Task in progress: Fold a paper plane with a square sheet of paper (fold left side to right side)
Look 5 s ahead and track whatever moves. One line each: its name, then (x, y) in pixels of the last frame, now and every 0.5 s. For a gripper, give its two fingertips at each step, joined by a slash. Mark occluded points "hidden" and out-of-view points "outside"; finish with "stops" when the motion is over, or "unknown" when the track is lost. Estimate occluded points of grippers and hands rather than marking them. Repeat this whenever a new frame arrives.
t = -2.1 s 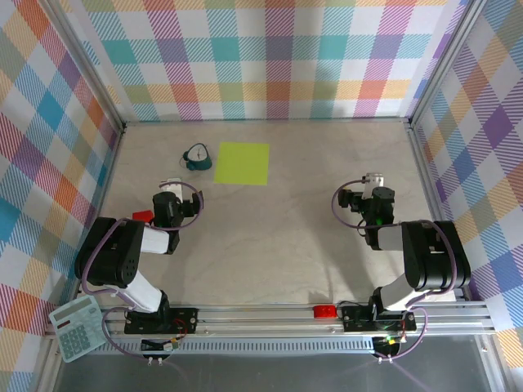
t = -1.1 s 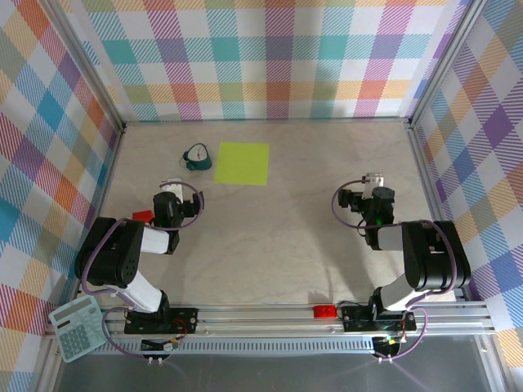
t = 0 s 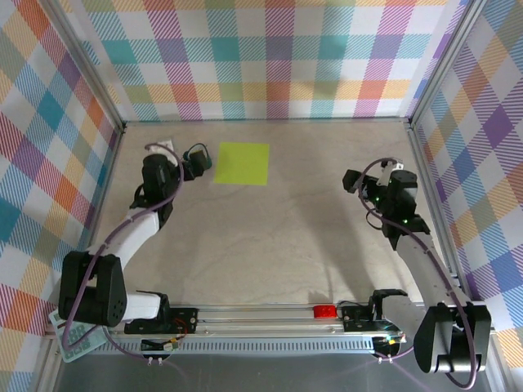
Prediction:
lime green square paper: (242, 163) (242, 163) (242, 164) (243, 171) (248, 202) (257, 234) (257, 234) (257, 234) (257, 234) (258, 233) (263, 229)
robot's left gripper: (172, 157)/(199, 153) (236, 159)/(259, 159) (241, 168)/(264, 167) (241, 178)/(264, 175) (244, 219)/(269, 215) (255, 246)/(280, 239) (233, 227)/(257, 220) (229, 241)/(244, 236) (229, 250)/(242, 245) stops
robot's right gripper: (350, 174)/(376, 181) (319, 210)/(342, 218) (325, 220)/(350, 229) (329, 225)/(354, 234) (331, 225)/(357, 235) (331, 226)/(357, 236) (319, 229)/(346, 237) (267, 220)/(294, 217) (261, 216)/(287, 211) (260, 221)/(285, 214) (257, 229)/(273, 225)

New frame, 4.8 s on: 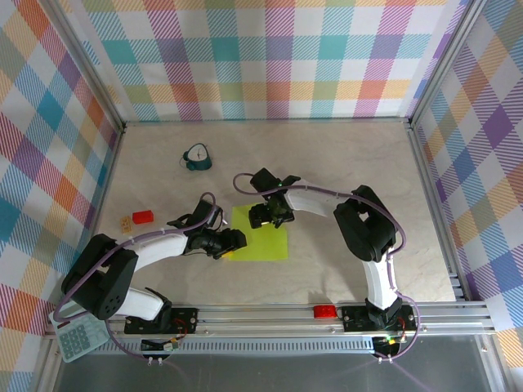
lime green square paper: (258, 233) (269, 224) (273, 218) (266, 215) (263, 213) (263, 219) (263, 230) (263, 241) (263, 243) (267, 243) (272, 243)
robot's left gripper: (232, 250)/(245, 245) (230, 245)/(244, 239) (225, 219)/(239, 214) (241, 209)/(246, 211) (246, 210)/(247, 211) (247, 214)/(247, 214) (246, 238)/(246, 238) (245, 241)/(245, 241) (244, 240)/(246, 239) (249, 235)/(259, 232) (265, 236)/(276, 233)
robot's right gripper: (258, 225)/(279, 219) (261, 231)/(270, 229) (282, 210)/(288, 210) (269, 214)/(271, 212) (264, 211)/(267, 210) (273, 210)/(285, 208) (286, 223)/(302, 226) (286, 235)/(291, 236) (292, 241)/(292, 241) stops

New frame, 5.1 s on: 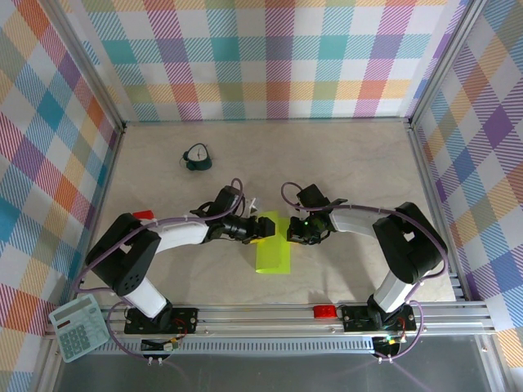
robot's left gripper: (266, 237)/(277, 234) (271, 237)/(274, 236) (271, 237)/(272, 237) (270, 238)/(272, 237) (270, 238)/(272, 237) (263, 235)/(272, 233) (257, 238)/(270, 236) (260, 242)/(270, 241) stops
robot's right gripper: (290, 241)/(290, 241) (288, 240)/(288, 240) (291, 241)/(292, 241) (283, 232)/(292, 235) (276, 237)/(281, 239) (279, 239)/(280, 239) (280, 240)/(281, 240) (279, 240)/(283, 241) (290, 233)/(301, 236) (295, 237)/(306, 240) (296, 237)/(306, 240)

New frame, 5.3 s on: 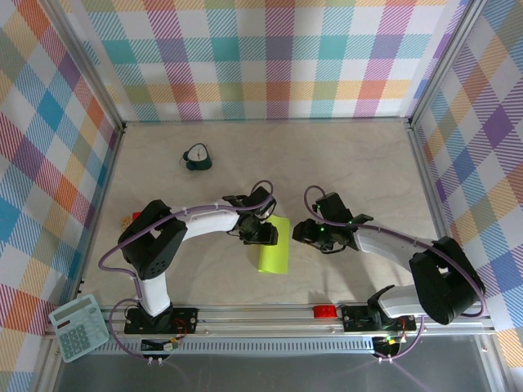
robot's left gripper: (260, 243)/(273, 244) (260, 242)/(273, 244) (260, 243)/(273, 244) (260, 243)/(272, 244) (259, 243)/(272, 244) (259, 243)/(272, 244) (259, 243)/(272, 245) (259, 243)/(272, 245) (259, 241)/(273, 243) (260, 225)/(269, 226) (272, 240)/(273, 240)
robot's right gripper: (296, 238)/(306, 241) (295, 238)/(306, 241) (294, 239)/(304, 243) (289, 238)/(291, 239) (291, 234)/(294, 235) (292, 236)/(294, 237) (286, 240)/(286, 240) stops

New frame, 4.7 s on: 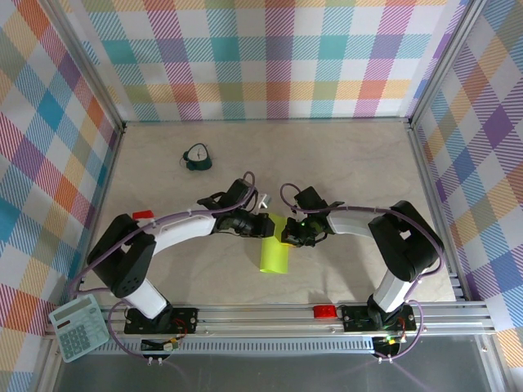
robot's left gripper: (271, 232)/(274, 232) (269, 245)/(269, 245) (266, 247)/(266, 247) (256, 246)/(257, 246) (270, 245)/(270, 245) (268, 249)/(268, 249) (268, 249)/(269, 249) (269, 249)/(269, 249) (264, 257)/(264, 257) (253, 280)/(253, 280) (257, 259)/(257, 259)
robot's right gripper: (284, 244)/(284, 244) (285, 243)/(285, 243) (285, 243)/(286, 243) (285, 244)/(285, 244) (284, 244)/(284, 244) (283, 243)/(283, 243) (278, 238)/(278, 238) (272, 238)/(272, 238) stops

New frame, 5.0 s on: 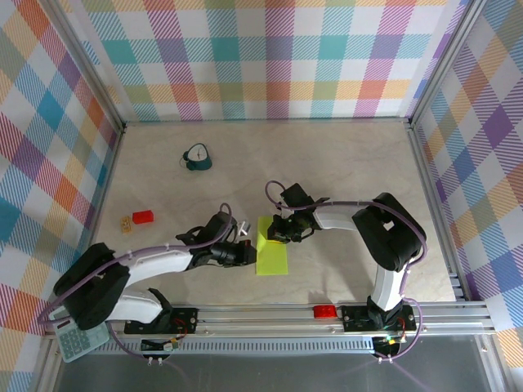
robot's left gripper: (257, 258)/(257, 258) (264, 249)/(264, 249) (264, 251)/(264, 251) (264, 251)/(264, 251) (269, 242)/(269, 242) (267, 246)/(267, 246) (263, 243)/(264, 243) (259, 230)/(259, 230) (261, 219)/(261, 218) (256, 210)/(256, 210) (252, 228)/(252, 228)
robot's right gripper: (270, 240)/(271, 240) (270, 240)/(270, 240) (273, 238)/(273, 238) (273, 261)/(273, 261) stops

